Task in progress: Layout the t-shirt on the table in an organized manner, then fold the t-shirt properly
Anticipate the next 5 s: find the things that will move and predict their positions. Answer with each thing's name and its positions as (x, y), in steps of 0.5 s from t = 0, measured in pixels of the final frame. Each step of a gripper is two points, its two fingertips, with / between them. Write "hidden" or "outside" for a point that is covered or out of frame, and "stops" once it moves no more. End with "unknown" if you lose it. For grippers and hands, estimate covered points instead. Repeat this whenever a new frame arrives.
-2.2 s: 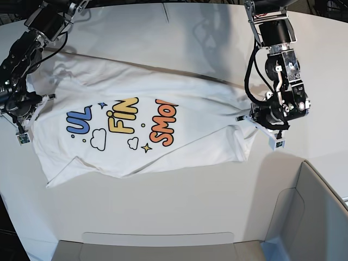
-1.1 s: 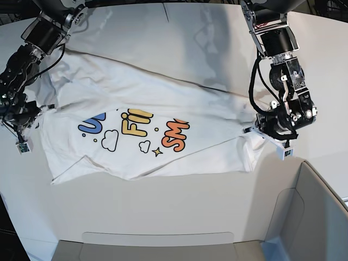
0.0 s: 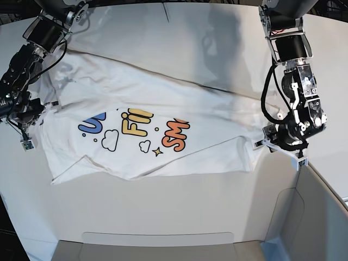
robot's left gripper: (274, 138)/(263, 142) (272, 119)/(261, 122) (260, 119)/(248, 120) (260, 119)/(249, 120) (262, 119)/(250, 120) (260, 119)/(249, 121) (257, 118)/(246, 120) (257, 113)/(246, 114) (275, 113)/(264, 117) (297, 138)/(279, 139) (308, 120)/(293, 119)
robot's right gripper: (40, 121)/(39, 121) (22, 82)/(17, 81) (38, 56)/(35, 55) (37, 65)/(34, 64) (62, 78)/(60, 77) (69, 56)/(67, 56) (79, 60)/(77, 60) (58, 90)/(58, 90) (48, 102)/(48, 102) (49, 94)/(49, 94) (50, 89)/(50, 89)

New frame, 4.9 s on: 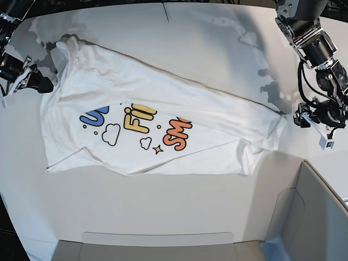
robot's left gripper: (310, 121)/(294, 120) (301, 120)/(285, 119) (282, 120)/(267, 120) (273, 128)/(267, 129) (272, 113)/(270, 114) (272, 113)/(270, 113) (272, 112)/(269, 112) (271, 111)/(269, 112) (271, 111)/(269, 112) (265, 109)/(262, 110) (262, 110)/(260, 109)
robot's right gripper: (50, 91)/(50, 91) (53, 85)/(53, 85) (54, 83)/(54, 83) (65, 77)/(65, 77) (77, 73)/(77, 73) (79, 59)/(76, 60) (73, 64)/(70, 65) (66, 61)/(63, 62) (54, 62)/(51, 63) (63, 58)/(60, 58) (88, 57)/(85, 57)

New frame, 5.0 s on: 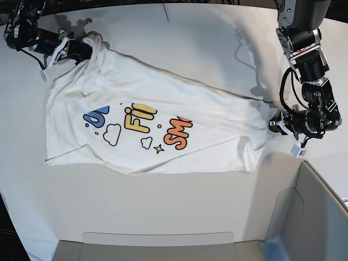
white printed t-shirt: (150, 117) (151, 126) (152, 125) (154, 120) (155, 112) (161, 108) (167, 104) stops
robot's left gripper: (262, 110)/(260, 109) (262, 108)/(260, 108) (274, 86)/(273, 86) (279, 76)/(277, 75) (285, 74)/(283, 74) (298, 70)/(295, 69) (306, 70)/(297, 68) (305, 86)/(295, 83) (310, 99)/(299, 97) (286, 96)/(275, 93) (275, 96)/(265, 94)
robot's right gripper: (88, 57)/(85, 57) (71, 93)/(70, 93) (53, 108)/(52, 108) (46, 102)/(45, 102) (47, 87)/(46, 87) (42, 82)/(35, 83) (43, 82)/(36, 83) (54, 88)/(47, 90) (52, 94)/(45, 96) (57, 100)/(50, 103) (57, 101)/(50, 103)

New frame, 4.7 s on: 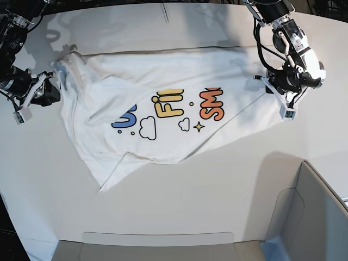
robot's left gripper: (279, 89)/(269, 87) (275, 97)/(266, 95) (303, 99)/(293, 99) (279, 99)/(268, 97) (290, 93)/(280, 93) (284, 91)/(275, 90) (286, 113)/(285, 113) (296, 111)/(295, 111) (296, 111)/(295, 111) (294, 107)/(294, 107) (294, 106)/(294, 106)
robot's right gripper: (57, 100)/(50, 103) (57, 100)/(49, 103) (56, 100)/(49, 103) (62, 100)/(54, 103) (62, 100)/(54, 103) (61, 101)/(54, 104) (58, 109)/(53, 111) (84, 147)/(79, 150) (117, 154)/(109, 157) (122, 174)/(115, 175) (114, 176)/(107, 174)

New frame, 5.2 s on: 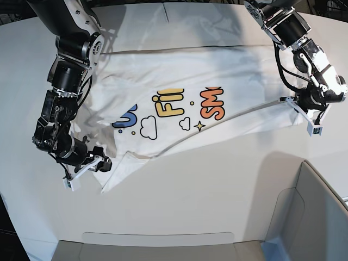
white printed t-shirt: (170, 101) (170, 101) (170, 101) (170, 101) (171, 101) (172, 99) (170, 97) (169, 96) (170, 95) (173, 93) (173, 92)
robot's left gripper: (294, 106)/(294, 106) (294, 106)/(293, 106) (294, 106)/(293, 106) (294, 106)/(293, 106) (294, 106)/(293, 106) (293, 106)/(293, 106) (293, 106)/(292, 106) (294, 106)/(293, 106) (296, 107)/(295, 107) (304, 107)/(303, 107) (304, 103)/(304, 103)
robot's right gripper: (108, 169)/(101, 167) (117, 163)/(110, 160) (123, 172)/(116, 170) (122, 170)/(115, 167) (124, 163)/(124, 162) (128, 167)/(128, 167) (108, 139)/(108, 139) (111, 155)/(111, 155) (112, 131)/(112, 131) (106, 126)/(105, 126) (106, 117)/(106, 117)

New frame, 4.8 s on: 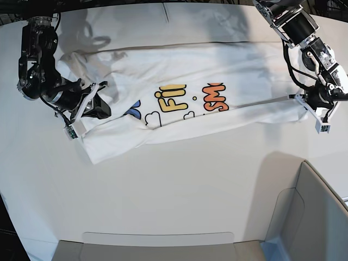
robot's left gripper: (305, 104)/(304, 104) (304, 104)/(303, 104) (303, 104)/(303, 104) (293, 108)/(293, 107) (293, 107)/(292, 107) (293, 108)/(292, 107) (292, 108)/(292, 107) (293, 107)/(292, 107) (293, 108)/(292, 108) (293, 108)/(292, 108) (300, 109)/(299, 108)
robot's right gripper: (106, 117)/(106, 117) (83, 145)/(77, 146) (74, 159)/(67, 160) (81, 151)/(74, 153) (99, 143)/(93, 145) (78, 154)/(71, 155) (85, 145)/(79, 146) (99, 139)/(93, 141) (94, 151)/(94, 151) (95, 140)/(95, 140) (86, 128)/(86, 128)

